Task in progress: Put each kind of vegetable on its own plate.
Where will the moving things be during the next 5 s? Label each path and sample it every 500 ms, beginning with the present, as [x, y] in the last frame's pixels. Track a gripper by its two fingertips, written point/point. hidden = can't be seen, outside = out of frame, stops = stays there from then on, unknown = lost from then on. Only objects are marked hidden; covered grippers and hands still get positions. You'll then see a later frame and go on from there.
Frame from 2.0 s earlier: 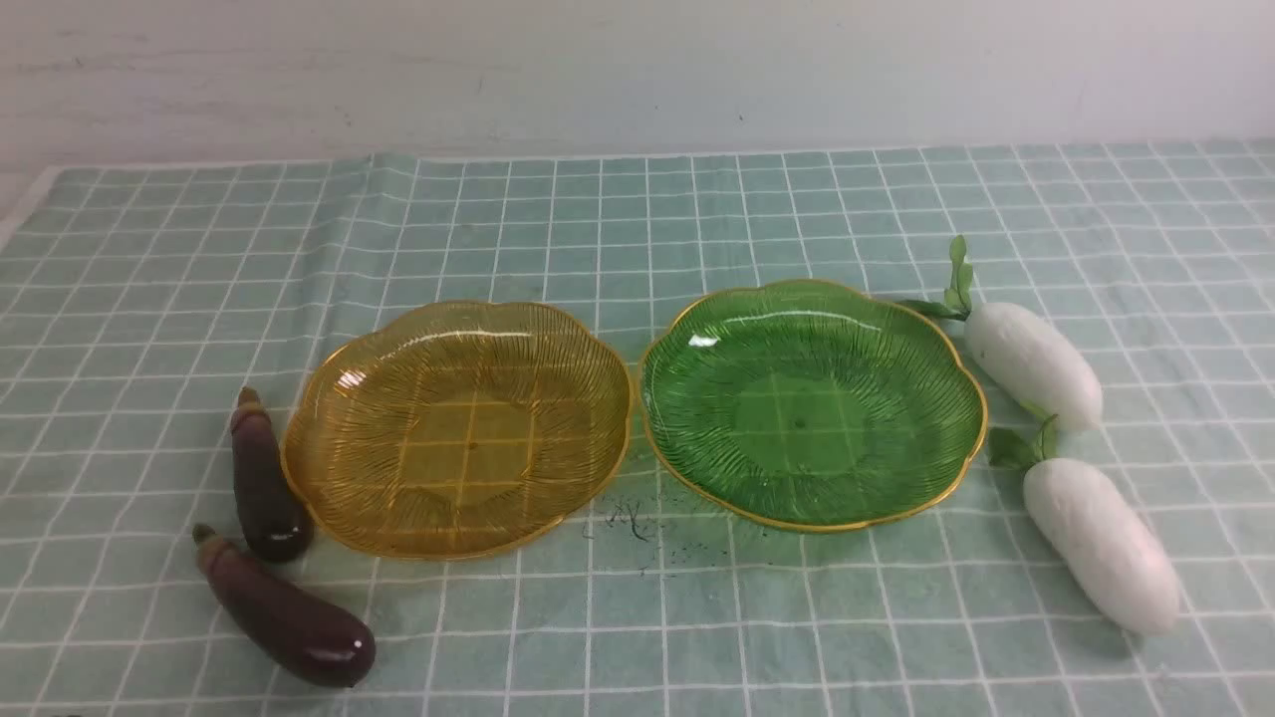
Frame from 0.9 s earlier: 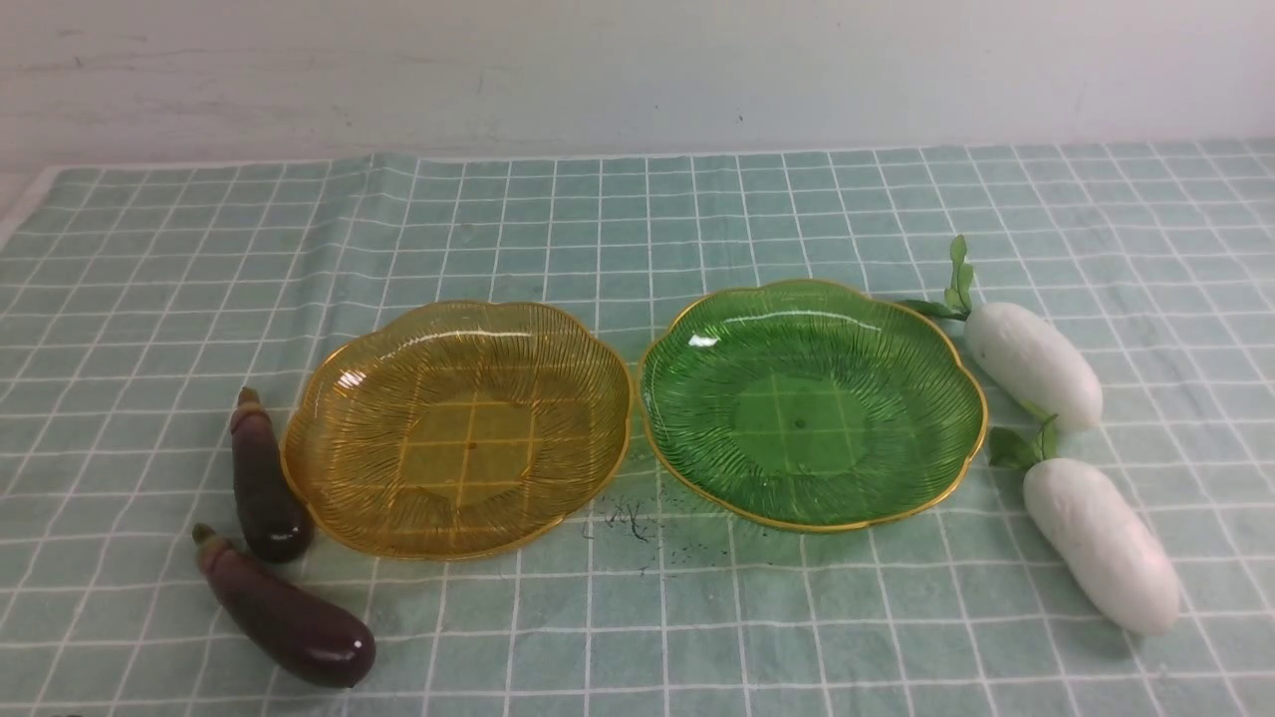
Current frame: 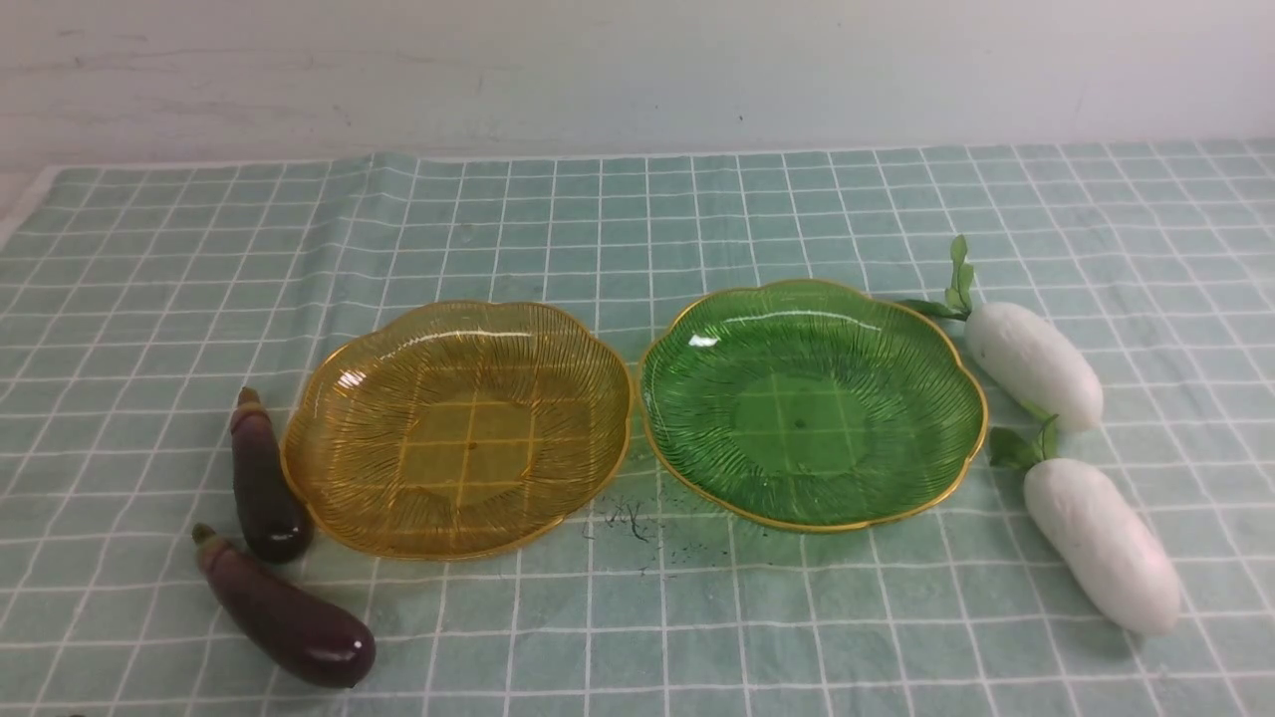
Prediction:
white radish with green leaves: [1098, 540] [1098, 540] [1098, 540] [1098, 540] [1098, 540] [1102, 532] [1033, 478] [878, 375] [843, 374] [813, 412] [820, 403]
robot's left gripper: outside [132, 666]/[132, 666] [196, 559]/[196, 559] outside outside outside outside outside outside outside outside
robot's right gripper: outside outside outside [1228, 568]/[1228, 568] [1131, 521]/[1177, 515] [1082, 540]/[1157, 534] [1071, 509]/[1141, 506] [847, 350]/[894, 351] [824, 387]/[871, 381] [831, 348]/[887, 342] [1002, 256]/[1072, 240]

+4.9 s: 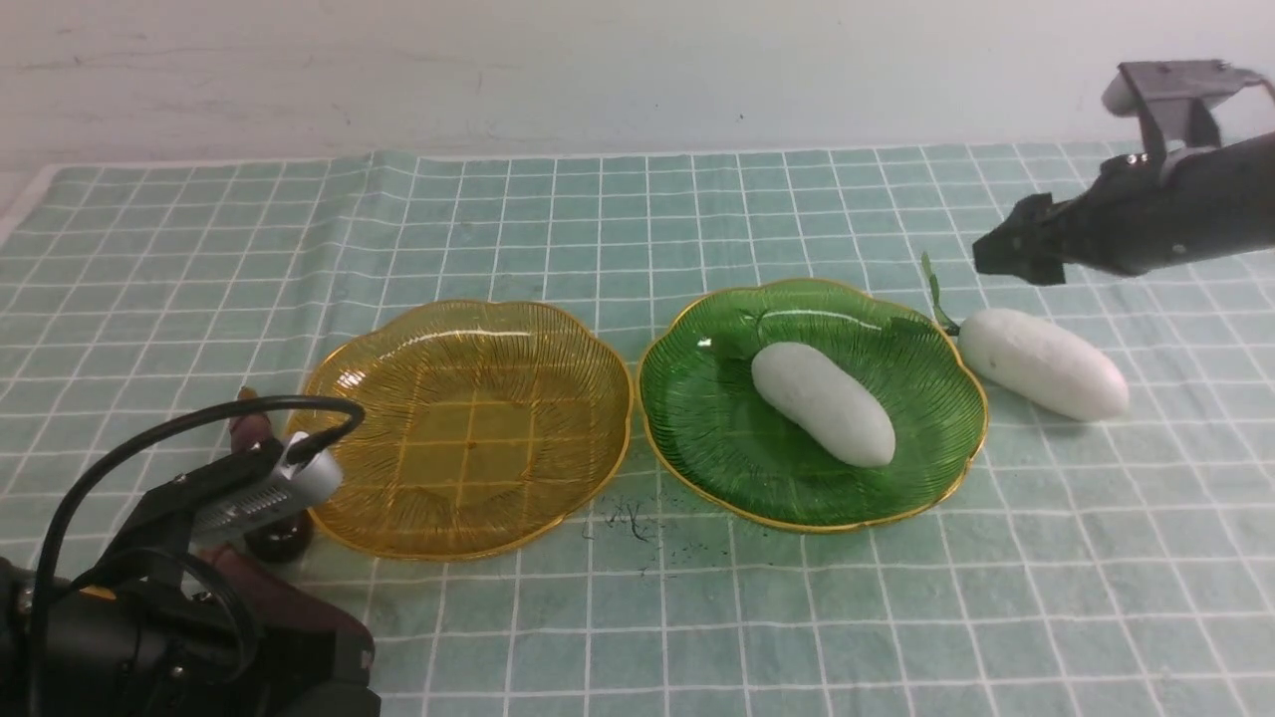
white radish with green leaves: [1040, 361] [1040, 361] [1026, 369] [1029, 298] [969, 323] [906, 390] [894, 408] [898, 408] [899, 408] stops
purple eggplant: [287, 615] [287, 615] [287, 615] [287, 615] [287, 615] [287, 615] [287, 615] [287, 615] [275, 626] [256, 644] [252, 559]
amber translucent plate: [460, 430] [460, 430] [460, 430] [460, 430] [460, 430] [460, 430] [460, 430] [460, 430] [460, 430] [460, 430] [472, 401]
robot's left gripper: outside outside outside outside outside outside outside [198, 670]/[278, 635] [244, 634]/[308, 583] [246, 665]/[306, 622] [207, 614]/[273, 597]
robot's right gripper: [984, 258]/[1052, 246] [1021, 294]/[1089, 264] [990, 404]/[1049, 379] [1012, 341]/[1059, 327] [935, 303]/[977, 316] [919, 382]/[980, 402] [1016, 288]/[1097, 307] [1219, 399]/[1247, 401] outside stops

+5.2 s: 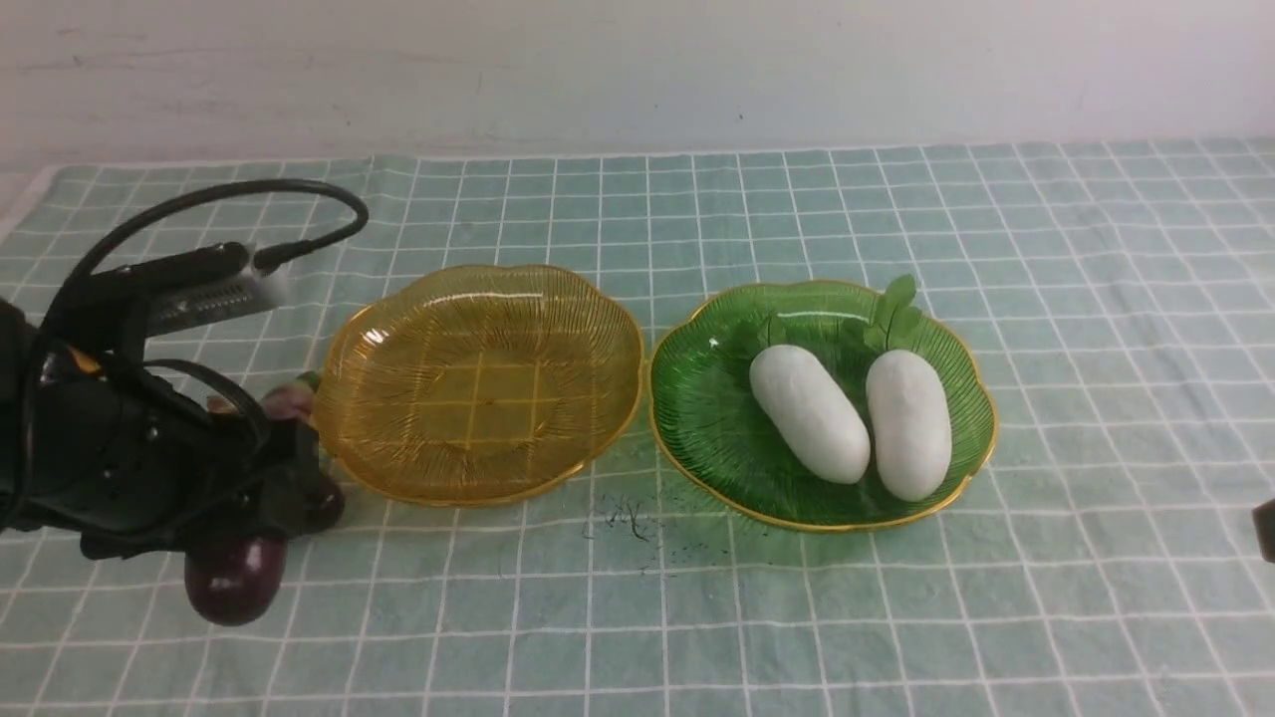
purple eggplant: [253, 510] [318, 423] [394, 420] [475, 473] [508, 413] [524, 411] [555, 478] [535, 466] [514, 454] [561, 451] [534, 450]
amber translucent plate: [478, 384] [480, 384] [470, 389] [453, 396] [444, 398] [461, 420] [485, 450] [489, 445] stops
robot's left gripper: [228, 530]/[294, 517] [274, 432]/[334, 422] [434, 408]/[480, 402] [485, 515]/[531, 511] [484, 429]/[529, 429] [487, 457]/[532, 452] [549, 513]/[594, 506] [553, 458]/[599, 454] [499, 374]/[571, 374] [219, 352]/[221, 351] [213, 429]/[279, 415]

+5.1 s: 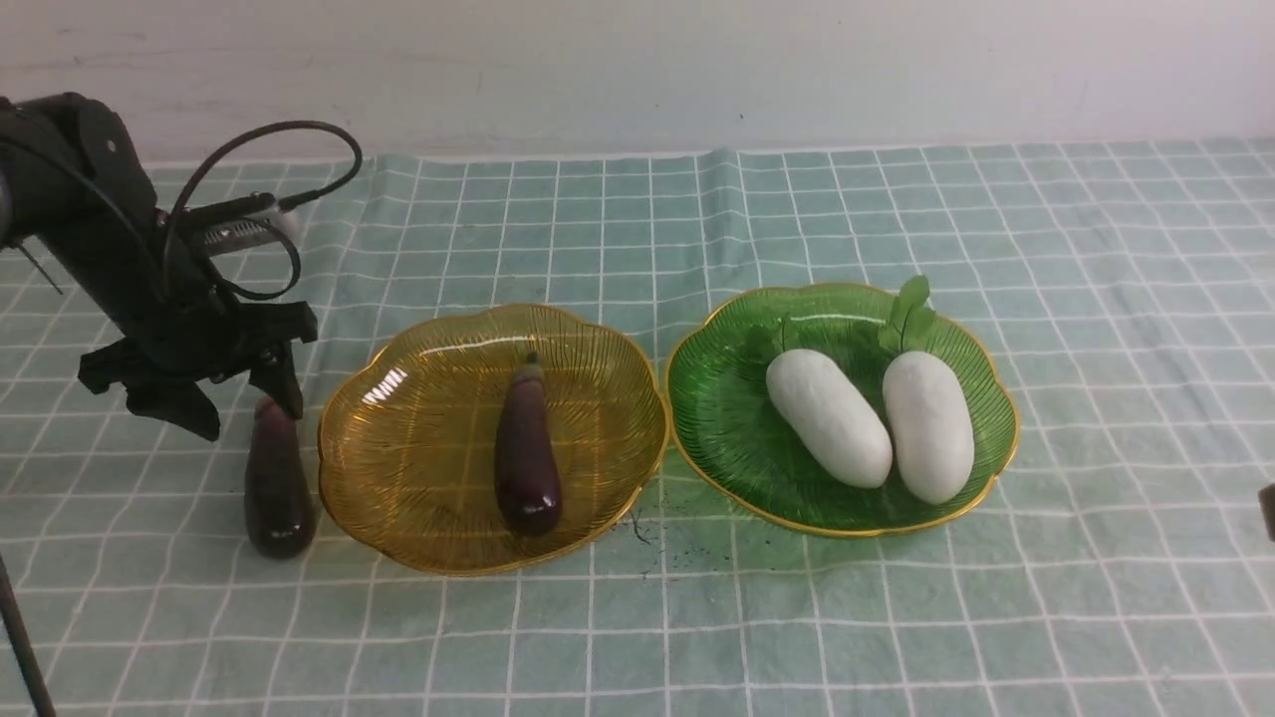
dark purple eggplant: [277, 474] [267, 425] [306, 386] [435, 441] [459, 450] stops
robot's left gripper: [226, 427]/[296, 410] [222, 433]/[260, 428] [311, 357]/[348, 352] [431, 406]/[477, 412] [420, 363]/[487, 370] [450, 310]/[472, 312] [464, 298]/[464, 298] [414, 102]/[414, 102] outside [191, 313]/[191, 313] [174, 713]/[174, 713]

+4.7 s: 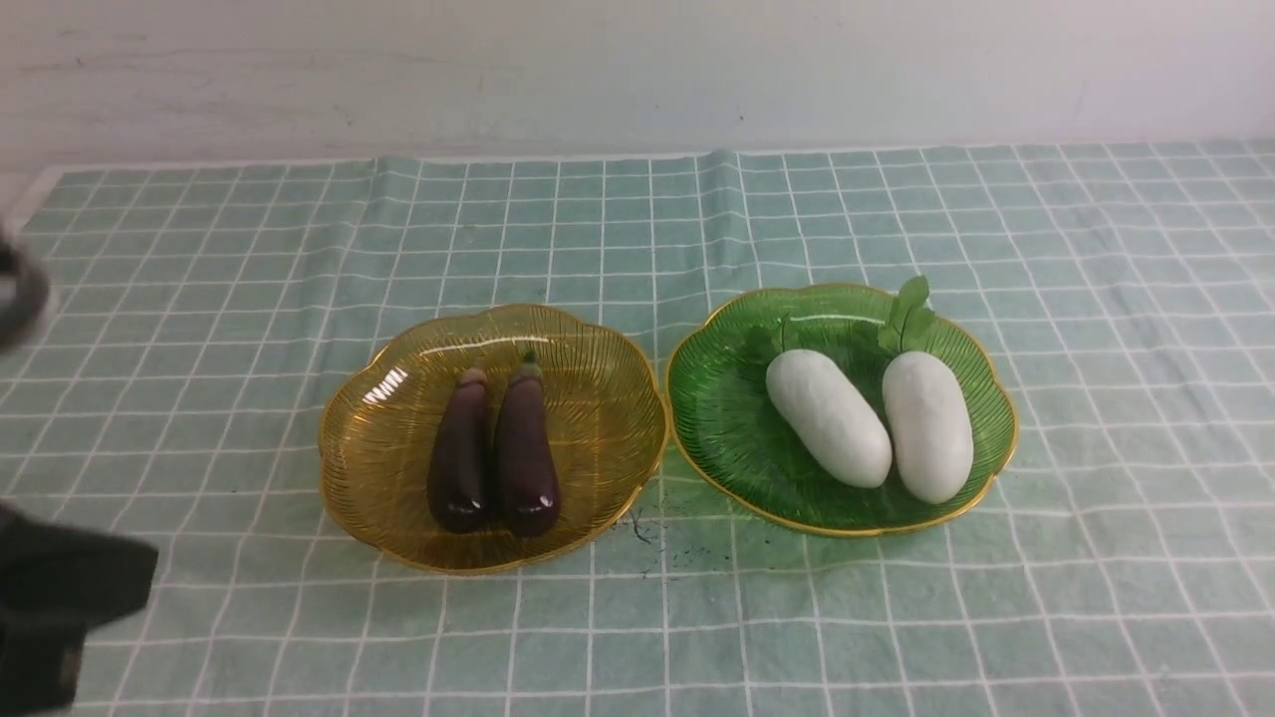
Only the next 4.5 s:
robot's left gripper: [135, 576]/[135, 576] [194, 697]/[194, 697] [176, 629]/[176, 629] [169, 630]/[169, 630] outside stops

